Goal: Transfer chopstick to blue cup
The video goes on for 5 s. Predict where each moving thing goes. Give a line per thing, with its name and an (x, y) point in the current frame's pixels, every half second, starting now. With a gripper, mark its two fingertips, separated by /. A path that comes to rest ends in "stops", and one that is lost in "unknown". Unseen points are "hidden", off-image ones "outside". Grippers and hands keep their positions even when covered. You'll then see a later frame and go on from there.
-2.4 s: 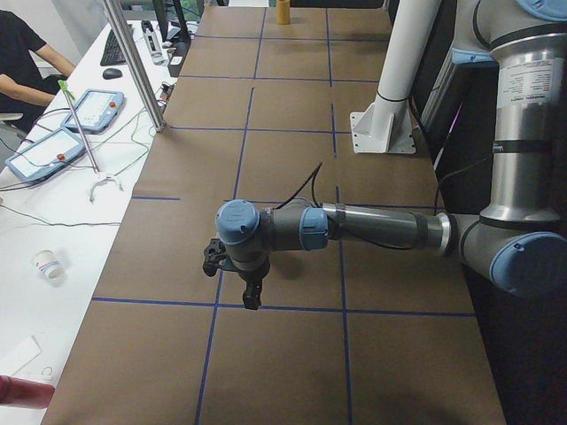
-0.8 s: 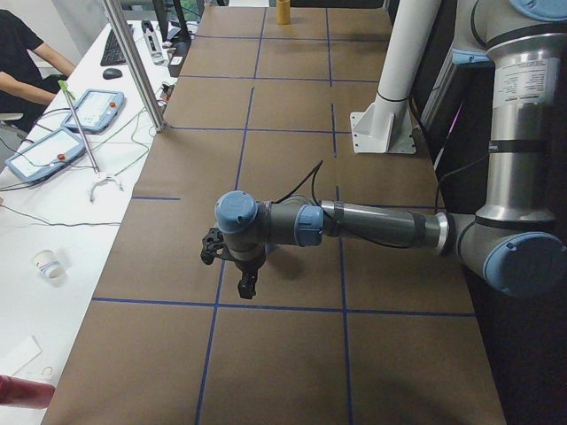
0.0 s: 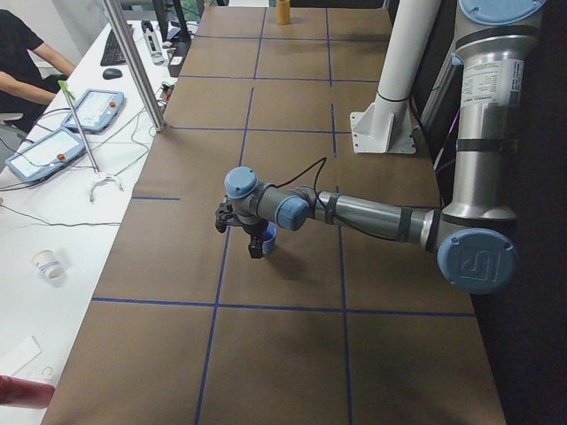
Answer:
blue cup: (267, 239) (267, 239) (261, 217) (259, 186) (274, 134) (277, 122) stops
robot's left gripper: (261, 256)/(264, 231) (262, 254)/(265, 232) (263, 245)/(264, 238) (258, 184)/(258, 183) (276, 130)/(277, 129) (278, 119)/(278, 118) (281, 122)/(281, 121) (282, 121)/(282, 115) (280, 123)/(280, 106) (281, 127)/(282, 109) (281, 127)/(282, 110)
robot's right gripper: (294, 4)/outside (294, 4)/outside (294, 4)/outside (294, 3)/outside (294, 3)/outside (294, 3)/outside (294, 4)/outside (294, 3)/outside (291, 1)/outside outside outside

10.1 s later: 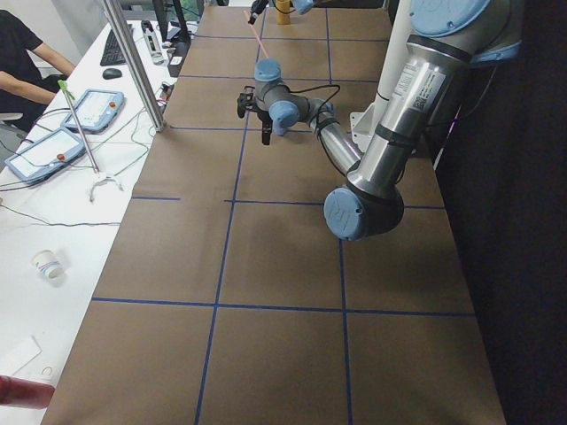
pink chopstick: (257, 35) hidden hidden hidden hidden hidden hidden hidden (271, 109) stops
robot's left gripper: (266, 145)/(269, 126) (263, 148)/(266, 129) (263, 149)/(266, 129) (263, 149)/(266, 129) (262, 150)/(265, 131) (258, 178)/(265, 159) (240, 223)/(254, 203) (235, 253)/(250, 228) (248, 269)/(258, 240) (254, 274)/(262, 244) (260, 273)/(267, 244)
robot's right gripper: (251, 26)/(250, 26) (264, 58)/(264, 58) (264, 71)/(263, 71) (267, 79)/(266, 79) (272, 76)/(267, 70) (265, 61)/(262, 54) (256, 25)/(253, 17) outside outside (282, 0)/outside (283, 1)/outside

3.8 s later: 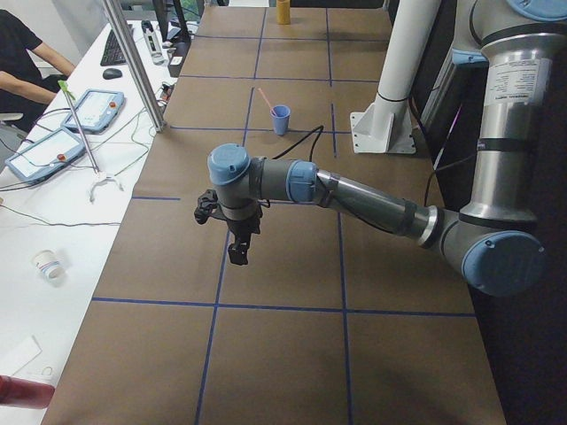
robot's left gripper: (244, 263)/(256, 235) (252, 272)/(261, 243) (257, 271)/(264, 242) (263, 277)/(270, 247) (265, 283)/(273, 253) (270, 293)/(276, 262) (269, 294)/(275, 263) (257, 291)/(262, 261) (253, 293)/(257, 262) stops
robot's right gripper: outside outside (283, 1)/outside (283, 1)/outside (285, 1)/outside (285, 4)/outside (285, 6)/outside (287, 7)/(284, 0) (290, 8)/(288, 1) stops

